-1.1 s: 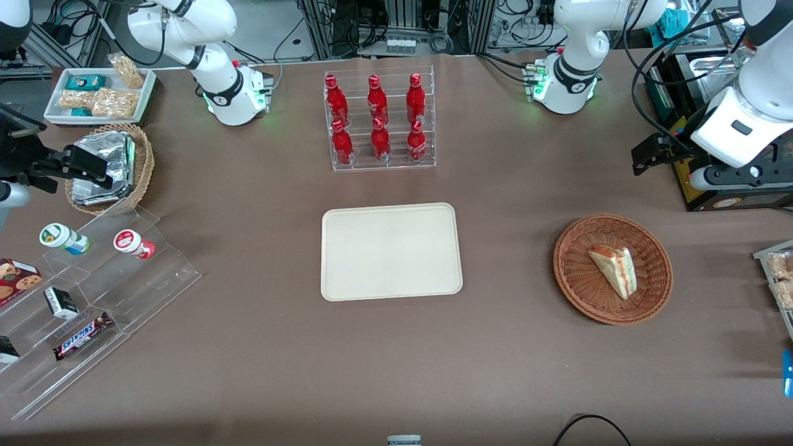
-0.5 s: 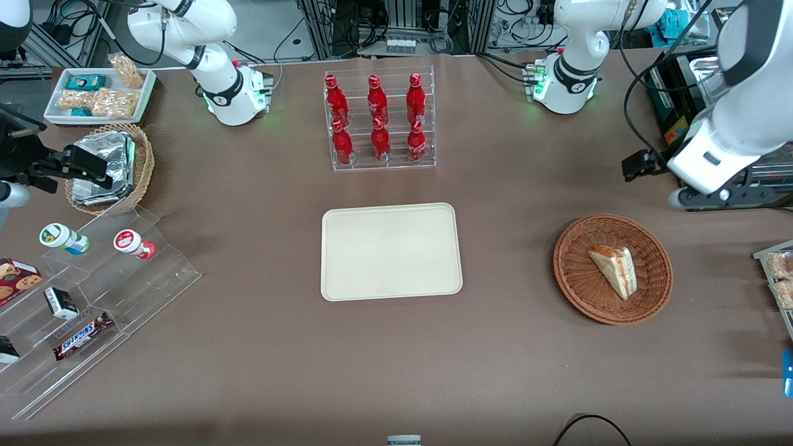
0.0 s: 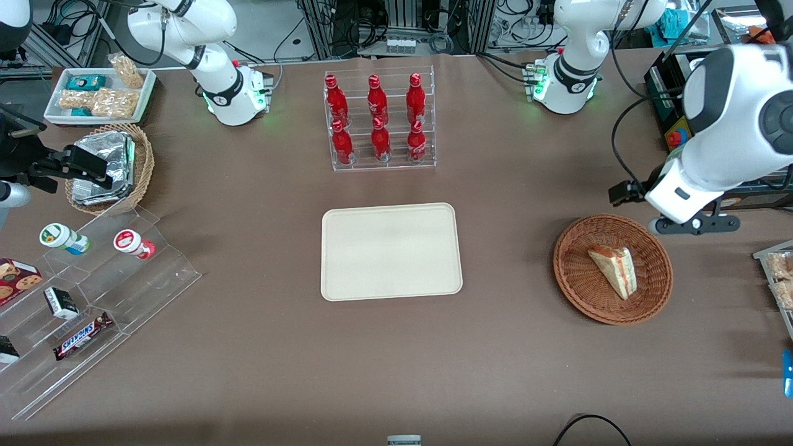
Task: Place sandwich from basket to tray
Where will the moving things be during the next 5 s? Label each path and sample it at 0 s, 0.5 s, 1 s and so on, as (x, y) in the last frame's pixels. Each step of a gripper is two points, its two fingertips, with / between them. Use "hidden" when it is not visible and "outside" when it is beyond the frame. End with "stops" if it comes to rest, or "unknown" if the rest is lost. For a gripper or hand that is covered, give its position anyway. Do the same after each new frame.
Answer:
triangular sandwich: (616, 269) (616, 269) (616, 269) (615, 269) (604, 267) (554, 262) (473, 257) (407, 253) (391, 250) stops
gripper: (616, 203)/(660, 200) (614, 233)/(650, 224) (616, 259)/(642, 239) (606, 266)/(626, 247) (609, 257)/(615, 253) (548, 239)/(556, 238) (457, 231)/(462, 230) (396, 234)/(401, 233) (386, 233)/(392, 232) (374, 236)/(403, 231) (421, 230)/(458, 219)

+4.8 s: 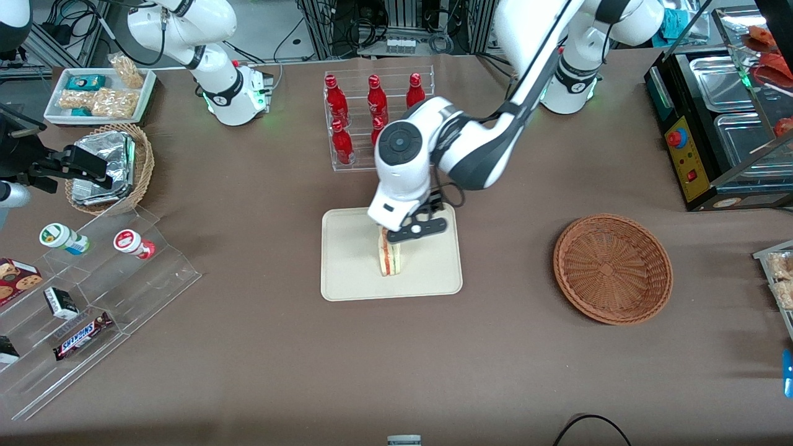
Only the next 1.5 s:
gripper: (394, 225)/(429, 216) (457, 239)/(495, 229) (542, 213)/(585, 210) (603, 200)/(650, 203)

